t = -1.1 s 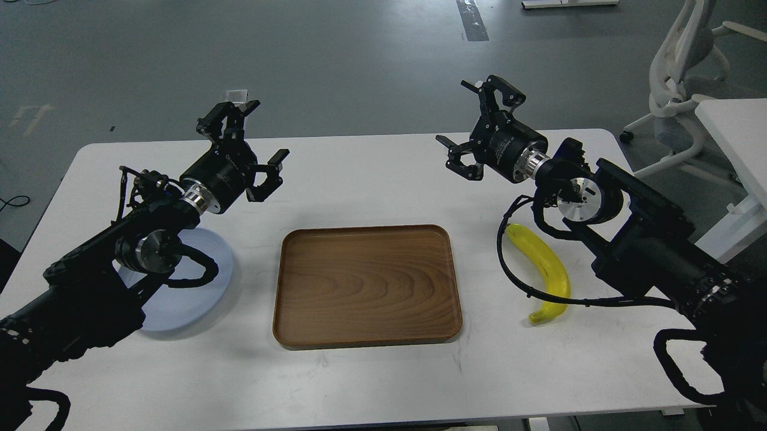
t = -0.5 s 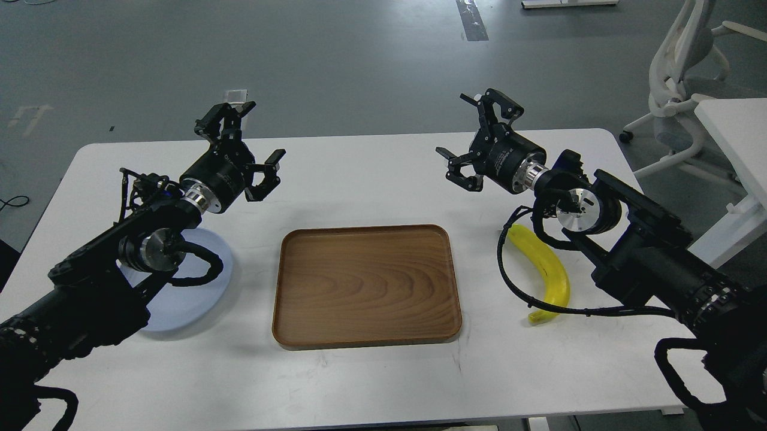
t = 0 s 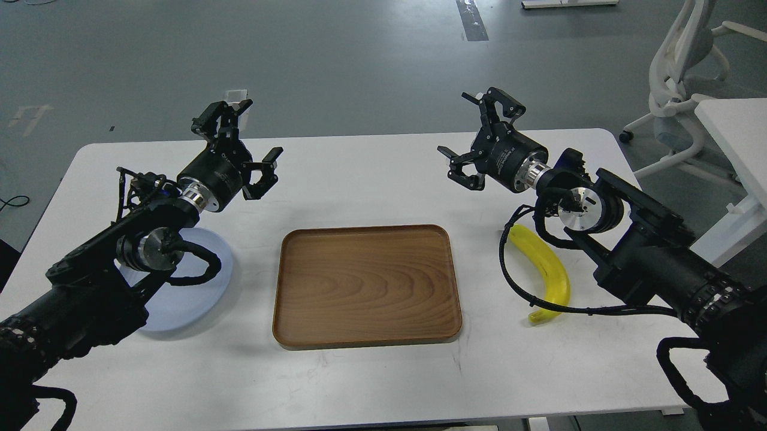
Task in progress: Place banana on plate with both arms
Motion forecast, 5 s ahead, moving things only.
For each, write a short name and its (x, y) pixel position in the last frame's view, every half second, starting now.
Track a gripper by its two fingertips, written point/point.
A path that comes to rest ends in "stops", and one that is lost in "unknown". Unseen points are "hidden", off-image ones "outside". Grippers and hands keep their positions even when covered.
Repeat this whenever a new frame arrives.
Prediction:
light blue plate: (175, 279) (175, 279) (175, 279) (175, 279) (175, 279) (175, 279) (175, 279) (175, 280) (185, 274) (270, 251) (328, 269)
robot's left gripper: (245, 99)/(276, 141) (247, 98)/(278, 141) (247, 101)/(278, 143) (257, 99)/(280, 142) (235, 142)/(201, 147) (154, 238)/(112, 236) (144, 268)/(114, 267) (129, 275)/(120, 275) (124, 261)/(124, 261) (233, 220)/(233, 220) (330, 242)/(330, 242)
robot's right gripper: (466, 96)/(442, 145) (466, 96)/(442, 145) (466, 97)/(442, 146) (466, 96)/(442, 145) (477, 105)/(453, 152) (478, 104)/(454, 152) (483, 104)/(459, 151) (483, 106)/(459, 153) (485, 104)/(461, 151) (519, 65)/(489, 114) (553, 37)/(519, 87)

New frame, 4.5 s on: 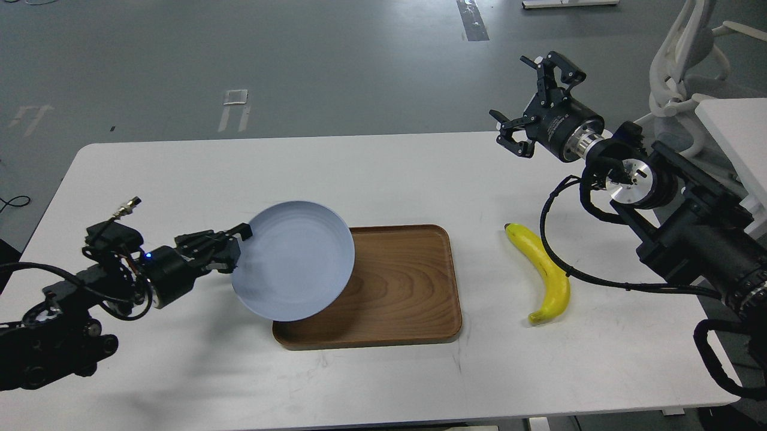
light blue plate: (292, 261) (332, 270) (366, 278) stops
yellow banana: (545, 271) (545, 271) (545, 271) (545, 271) (545, 271) (530, 257) (510, 239) (475, 229) (396, 247) (378, 261) (378, 259)
robot's left gripper: (250, 227)/(250, 227) (332, 244)/(332, 244) (349, 245)/(319, 229) (344, 106)/(319, 125) (230, 42)/(261, 95) (226, 60)/(258, 111) (227, 67)/(258, 117) (230, 70)/(260, 119) (225, 71)/(255, 120) (219, 68)/(250, 118) (226, 81)/(256, 130)
robot's right gripper: (525, 59)/(494, 108) (554, 37)/(519, 88) (556, 38)/(522, 89) (552, 47)/(520, 98) (522, 154)/(547, 177) (532, 254)/(565, 243) (542, 273)/(544, 272) (474, 225)/(475, 224) (402, 245)/(402, 243) (373, 273)/(396, 237) (369, 177)/(404, 165)

